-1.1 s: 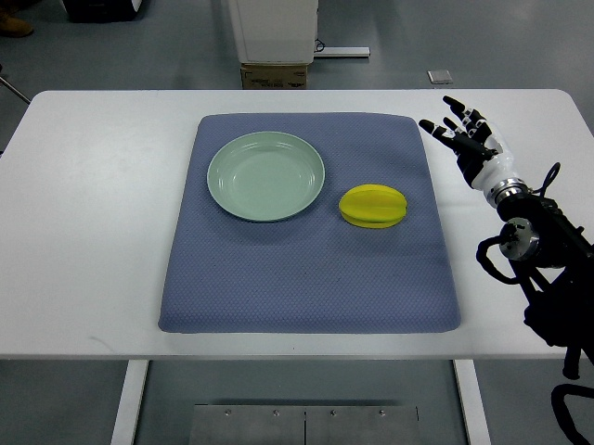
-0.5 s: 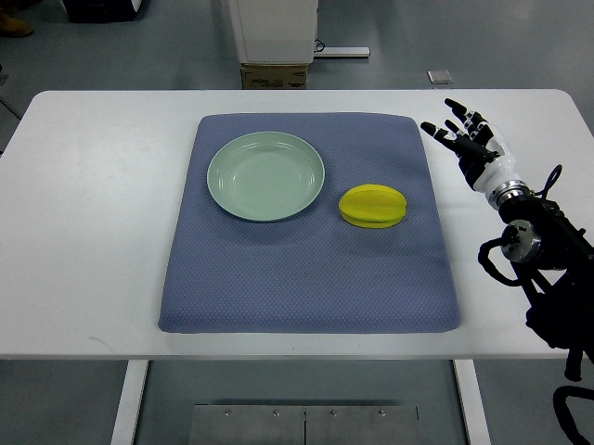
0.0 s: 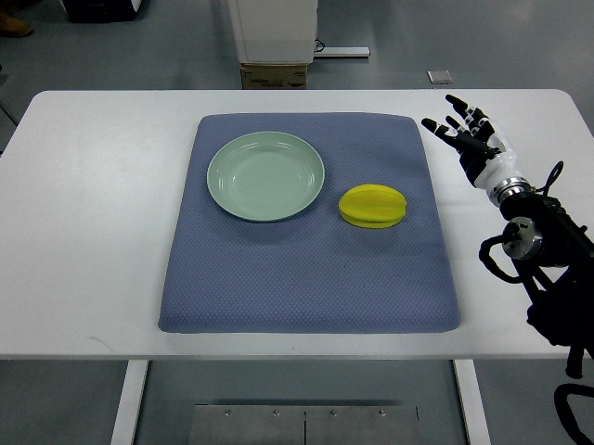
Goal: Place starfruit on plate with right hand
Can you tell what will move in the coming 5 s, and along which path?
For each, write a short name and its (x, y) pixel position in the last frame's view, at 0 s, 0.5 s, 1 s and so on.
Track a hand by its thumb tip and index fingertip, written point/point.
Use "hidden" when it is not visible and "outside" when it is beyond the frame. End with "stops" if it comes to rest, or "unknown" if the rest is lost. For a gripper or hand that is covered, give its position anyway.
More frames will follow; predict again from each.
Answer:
yellow starfruit: (373, 206) (373, 206) (373, 206) (373, 206) (373, 206) (373, 206) (373, 206) (373, 206) (373, 206) (370, 204) (359, 196)
black and white robot hand: (423, 121)/(447, 96) (421, 122)/(445, 96) (418, 119)/(441, 89) (411, 133)/(429, 93) (399, 160)/(406, 116) (387, 188)/(384, 139) (375, 215)/(362, 162) (371, 229)/(356, 178) (369, 231)/(355, 184) (368, 221)/(356, 182) (355, 208)/(347, 174)

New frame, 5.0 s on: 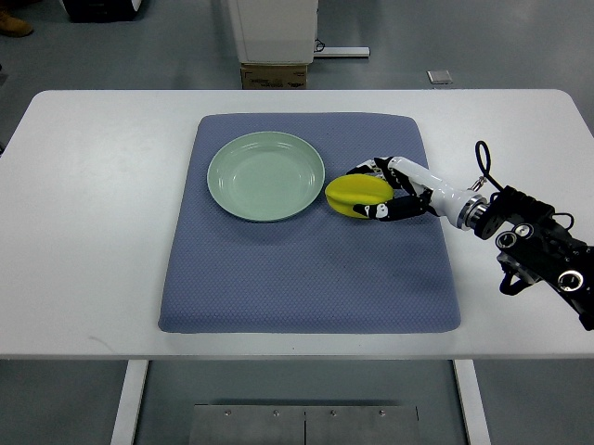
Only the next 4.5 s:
yellow starfruit: (359, 196) (317, 153) (298, 159) (293, 168) (289, 176) (299, 182) (294, 185) stops
black and white robot hand: (355, 208)/(347, 174) (316, 162)/(308, 126) (295, 168)/(287, 133) (290, 177)/(282, 142) (284, 186)/(277, 151) (284, 203)/(274, 157) (274, 204)/(264, 153) (308, 175)/(311, 129) (343, 145)/(358, 106) (387, 131)/(413, 98)

